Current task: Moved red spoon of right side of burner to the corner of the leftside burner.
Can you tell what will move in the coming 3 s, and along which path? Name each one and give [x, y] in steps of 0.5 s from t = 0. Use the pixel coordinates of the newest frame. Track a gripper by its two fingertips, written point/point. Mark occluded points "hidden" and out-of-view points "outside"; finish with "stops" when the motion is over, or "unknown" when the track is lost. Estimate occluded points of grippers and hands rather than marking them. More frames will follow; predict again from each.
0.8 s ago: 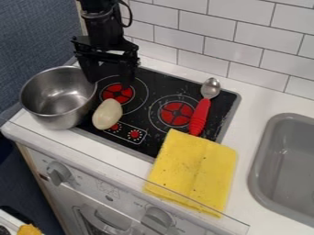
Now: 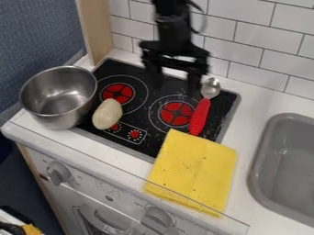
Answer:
red-handled spoon: [204, 106] [201, 105] [199, 104] [186, 83] [156, 65] [129, 71] [118, 75]
black robot gripper: [156, 87]/[192, 95] [168, 104]/[198, 112] [181, 122]/[204, 129] [167, 101]/[186, 106] [137, 82]/[154, 86] [110, 84]/[125, 89] [99, 87]/[115, 93]

